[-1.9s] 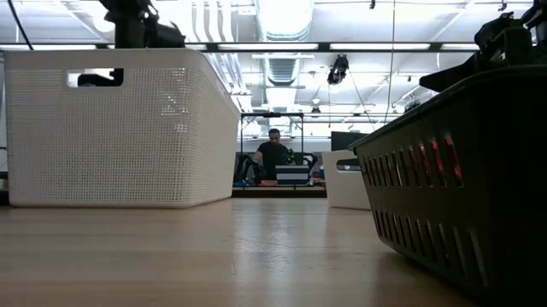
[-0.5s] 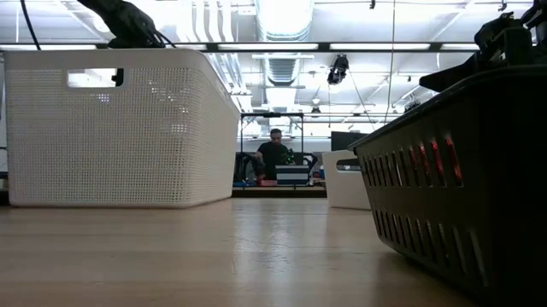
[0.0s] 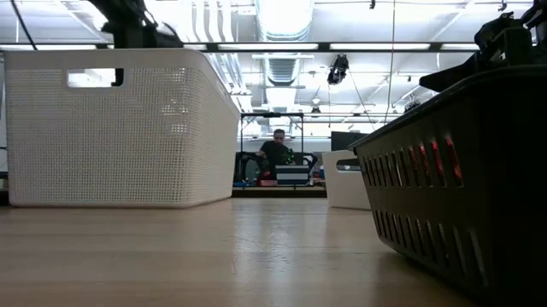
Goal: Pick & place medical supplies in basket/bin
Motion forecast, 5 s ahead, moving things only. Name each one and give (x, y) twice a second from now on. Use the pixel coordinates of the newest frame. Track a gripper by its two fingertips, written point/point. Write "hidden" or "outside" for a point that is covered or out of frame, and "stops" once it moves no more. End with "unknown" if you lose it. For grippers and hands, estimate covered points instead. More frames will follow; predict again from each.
robot's left gripper: (120, 135)/(144, 133) (135, 77)/(155, 67) (171, 18)/(173, 5) outside outside outside outside outside outside outside outside

